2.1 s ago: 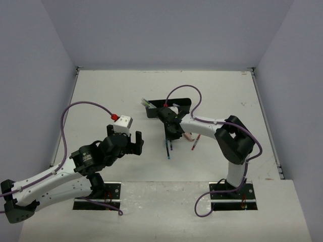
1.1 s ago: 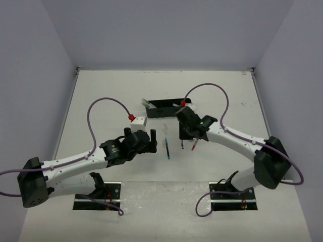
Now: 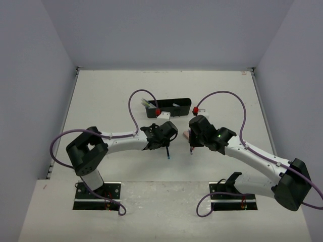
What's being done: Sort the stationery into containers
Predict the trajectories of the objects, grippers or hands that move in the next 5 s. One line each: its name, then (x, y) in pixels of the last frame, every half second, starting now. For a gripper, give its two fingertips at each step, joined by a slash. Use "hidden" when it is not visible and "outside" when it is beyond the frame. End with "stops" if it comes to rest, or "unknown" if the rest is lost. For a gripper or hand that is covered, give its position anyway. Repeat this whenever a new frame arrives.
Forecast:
purple pen: (191, 143) (191, 143) (190, 144) (176, 149) (164, 152) (164, 149) (164, 146) (164, 145) (164, 145) (164, 143) (164, 142)
robot's left gripper: (158, 139)/(166, 140) (159, 141)/(164, 142) (161, 142)/(163, 142) (159, 141)/(160, 141) (159, 124)/(161, 124) (162, 123)/(163, 123) (162, 122)/(163, 122) (162, 122)/(163, 122) (163, 122)/(164, 122) (162, 123)/(163, 123) (162, 125)/(163, 125)
robot's right gripper: (190, 141)/(191, 141) (190, 141)/(191, 141) (190, 141)/(190, 141) (182, 145)/(182, 145) (161, 149)/(161, 149) (162, 144)/(163, 144) (164, 145)/(164, 145) (164, 144)/(164, 144) (164, 144)/(164, 144) (164, 144)/(164, 143) (164, 141)/(164, 141)

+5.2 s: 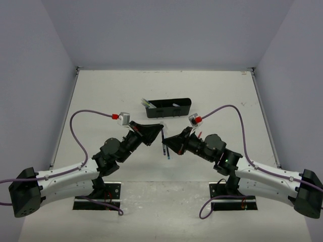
purple pen: (164, 141) (162, 138) (161, 135) (161, 133) (163, 134) (164, 136) (164, 139) (166, 142) (167, 144) (167, 142) (166, 139)
clear pen cap: (162, 124) (160, 121) (160, 120) (160, 119) (161, 119) (163, 123) (163, 125) (164, 129) (164, 130) (163, 128) (161, 126)
robot's left gripper: (161, 125)/(162, 125) (160, 122)/(161, 122) (159, 123)/(160, 123) (161, 125)/(162, 126) (164, 129)/(164, 129) (165, 132)/(166, 133) (162, 120)/(170, 134) (165, 124)/(168, 131) (170, 133)/(170, 133) (167, 126)/(168, 126) (167, 121)/(168, 122)
robot's right gripper: (163, 140)/(164, 140) (163, 136)/(164, 136) (160, 134)/(161, 134) (161, 133)/(162, 132) (162, 134)/(162, 133) (156, 140)/(157, 139) (157, 142)/(157, 141) (158, 147)/(159, 146) (160, 149)/(160, 148) (162, 141)/(162, 141) (159, 140)/(159, 140)

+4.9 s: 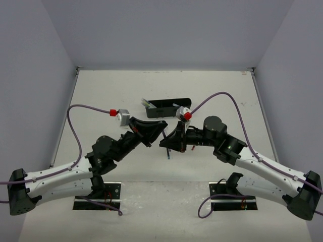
purple pen: (166, 139) hidden hidden hidden hidden (169, 96) stops
clear pen cap: (161, 126) hidden hidden hidden hidden (166, 89) stops
robot's left gripper: (167, 123)/(168, 124) (149, 101)/(168, 107) (136, 119)/(155, 124) (134, 124)/(152, 129) (131, 123)/(149, 128) (130, 124)/(149, 128) (121, 110)/(139, 108) (106, 100)/(125, 94) (108, 109)/(126, 103) (114, 112)/(132, 108) (114, 112)/(133, 110)
robot's right gripper: (160, 142)/(160, 142) (166, 115)/(167, 114) (185, 91)/(185, 91) (183, 93)/(184, 93) (181, 96)/(184, 95) (183, 95)/(185, 95) (182, 79)/(187, 79) (175, 71)/(182, 71) (171, 79)/(182, 79) (168, 89)/(178, 87) (169, 93)/(178, 90)

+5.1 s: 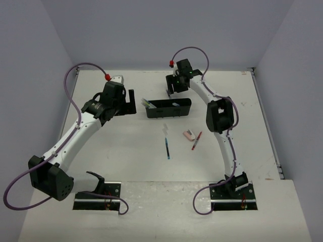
robot's left gripper: (115, 110)/(134, 109) (117, 106)/(135, 106) (117, 106)/(135, 107) (118, 106)/(136, 108) (118, 107)/(136, 108) (117, 93)/(135, 92) (131, 80)/(147, 77) (154, 83)/(169, 81) (158, 88)/(170, 88) (159, 87)/(166, 88) (153, 88)/(158, 89)
robot's right gripper: (169, 94)/(178, 92) (165, 97)/(179, 94) (170, 95)/(184, 91) (166, 94)/(180, 89) (168, 94)/(181, 87) (170, 86)/(185, 82) (189, 58)/(207, 60) (201, 91)/(219, 97) (204, 108)/(222, 113) (204, 109)/(222, 113) (205, 106)/(224, 110)

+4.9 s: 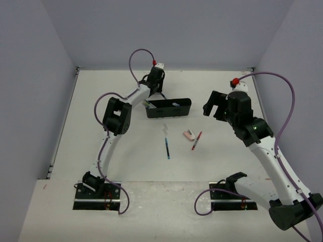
robot's left gripper: (154, 88)/(158, 89) (153, 88)/(153, 88) (144, 87)/(144, 87) (138, 86)/(139, 86) (137, 78)/(151, 74) (155, 85)/(171, 83) (158, 93)/(173, 93) (162, 100)/(173, 103) (160, 99)/(171, 101) (151, 91)/(162, 91) (150, 87)/(164, 86)
robot's right gripper: (205, 107)/(223, 111) (205, 106)/(224, 110) (205, 107)/(224, 110) (202, 102)/(221, 106) (198, 97)/(217, 101) (197, 99)/(216, 104) (192, 102)/(211, 106) (191, 109)/(208, 112) (192, 111)/(209, 113) stops

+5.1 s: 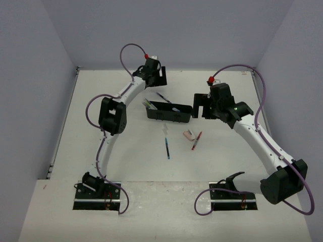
purple pen: (164, 98) (165, 99) (167, 99) (166, 95) (167, 94) (167, 94) (167, 94) (167, 94) (163, 94) (157, 95) (155, 95)
robot's left gripper: (152, 86)/(165, 84) (173, 93)/(173, 93) (172, 103)/(172, 103) (164, 100)/(164, 100) (156, 90)/(156, 90) (151, 88)/(151, 88) (153, 85)/(163, 81) (156, 89)/(167, 87) (156, 88)/(162, 88) (157, 88)/(159, 88) (153, 88)/(154, 88)
robot's right gripper: (192, 114)/(210, 114) (192, 113)/(210, 114) (192, 113)/(210, 113) (192, 113)/(210, 113) (192, 113)/(210, 113) (192, 113)/(210, 113) (192, 114)/(210, 113) (194, 113)/(212, 112) (195, 113)/(213, 111) (197, 110)/(215, 108) (199, 107)/(218, 104)

